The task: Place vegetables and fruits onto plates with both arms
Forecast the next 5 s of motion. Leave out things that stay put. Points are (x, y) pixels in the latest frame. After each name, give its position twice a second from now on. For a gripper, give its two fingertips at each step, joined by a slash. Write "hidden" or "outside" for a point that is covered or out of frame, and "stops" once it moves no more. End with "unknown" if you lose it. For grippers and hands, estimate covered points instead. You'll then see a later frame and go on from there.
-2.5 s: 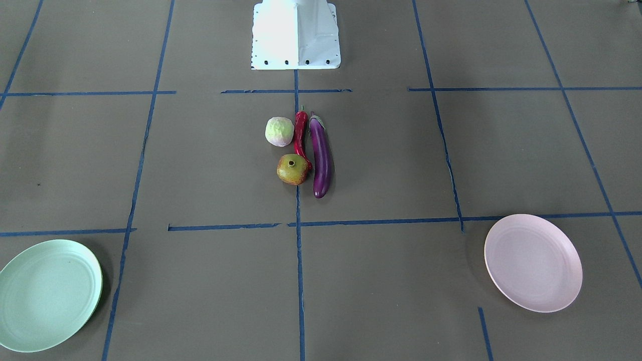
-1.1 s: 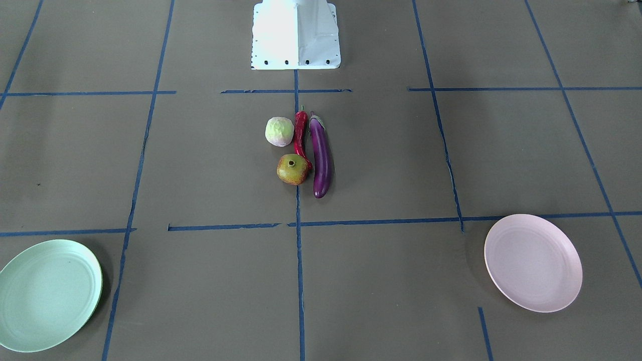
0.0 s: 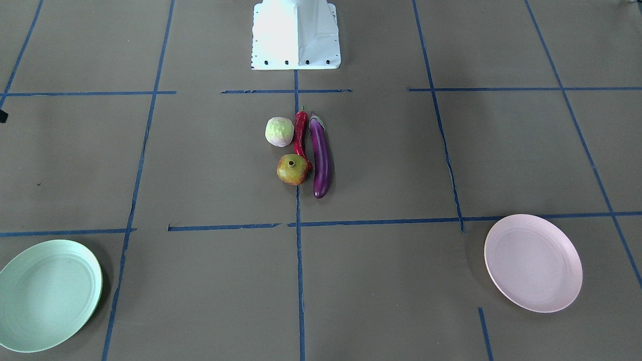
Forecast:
pale green and pink peach: (280, 131) (280, 131) (280, 131) (280, 131) (280, 131) (280, 131) (244, 141) (198, 152) (75, 215) (22, 257) (3, 285)
robot's left gripper: outside outside outside outside outside outside outside outside outside/(614, 114) (548, 146)/(512, 136) (407, 144)/(373, 137)
robot's right gripper: (9, 120)/outside (158, 139)/(121, 142) (279, 133)/(243, 138) (291, 131)/(256, 134) (292, 127)/(258, 129) (295, 133)/(263, 135) (287, 134)/(262, 136) (224, 151)/(195, 152) (101, 217)/(65, 218) (15, 271)/outside (18, 283)/outside

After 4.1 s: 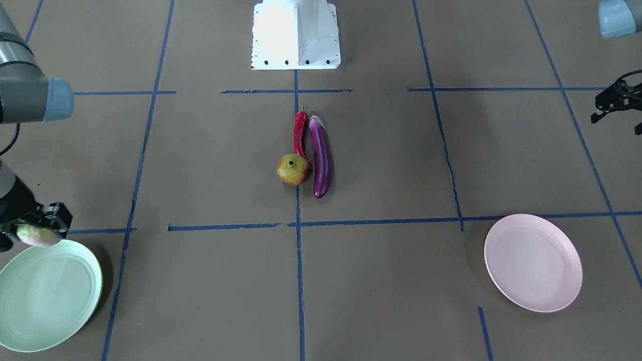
pale green and pink peach: (38, 235) (16, 264) (8, 288) (27, 301) stops
purple eggplant: (320, 156) (320, 156) (320, 156) (320, 156) (324, 162) (332, 171) (435, 220) (538, 270) (563, 290) (554, 290) (554, 290)
red chili pepper: (300, 137) (300, 137) (300, 137) (300, 137) (282, 129) (265, 121) stops
robot's left gripper: (636, 131)/(596, 120) (509, 150)/(474, 140) (381, 140)/(347, 134) (335, 137)/(303, 133) (329, 142)/(311, 141) (334, 151)/(322, 150) (422, 198)/(409, 200) (531, 246)/(519, 249) (569, 262)/(545, 267) (564, 257)/(526, 263) (563, 257)/(525, 263)
robot's right gripper: (67, 233)/(30, 235) (12, 278)/outside (23, 282)/outside (27, 283)/outside (27, 283)/outside (29, 283)/outside (61, 274)/(15, 280) (127, 226)/(93, 228) (202, 158)/(171, 158) (255, 127)/(223, 125) (273, 127)/(240, 125)

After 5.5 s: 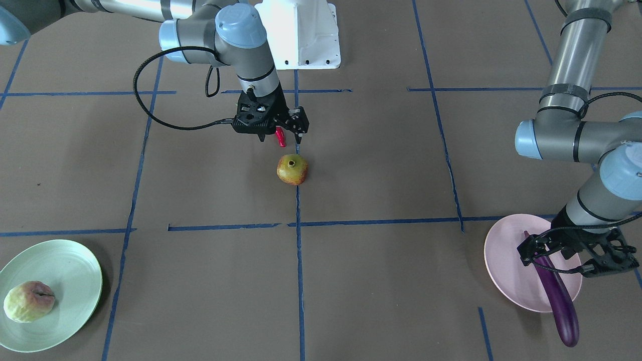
yellow-red pomegranate: (293, 169) (292, 169) (265, 183) (191, 221) (116, 260) (76, 281) (60, 289) (63, 292) (77, 291) stops
red chili pepper: (265, 121) (265, 121) (265, 121) (265, 121) (265, 121) (265, 121) (265, 121) (266, 121) (269, 121) (347, 166) (425, 211)
robot's left gripper: (563, 256)/(525, 262) (563, 255)/(525, 261) (554, 253)/(517, 261) (455, 219)/(422, 225) (351, 159)/(323, 168) (317, 131)/(292, 147) (298, 113)/(277, 132) (284, 109)/(263, 128) (274, 111)/(261, 122) (274, 127)/(269, 131) (405, 195)/(398, 199)
robot's right gripper: (301, 146)/(267, 144) (308, 165)/(274, 162) (305, 174)/(275, 170) (274, 199)/(244, 195) (153, 257)/(115, 255) (72, 294)/(31, 294) (64, 294)/(16, 295) (55, 291)/(4, 294) (50, 288)/outside (48, 287)/outside (40, 272)/outside

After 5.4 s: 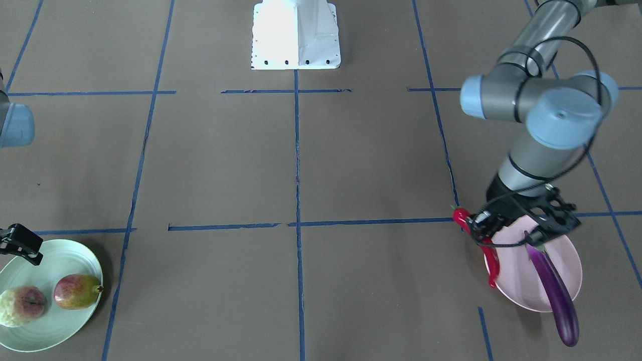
red chili pepper: (483, 245) (501, 265) (513, 278) (515, 278) stops
robot's left gripper: (511, 252)/(503, 255) (556, 269)/(539, 272) (566, 258)/(530, 263) outside/(612, 238) outside outside outside outside outside outside outside
robot's right gripper: (37, 258)/outside (37, 252)/outside (16, 238)/outside outside outside outside outside outside outside stops

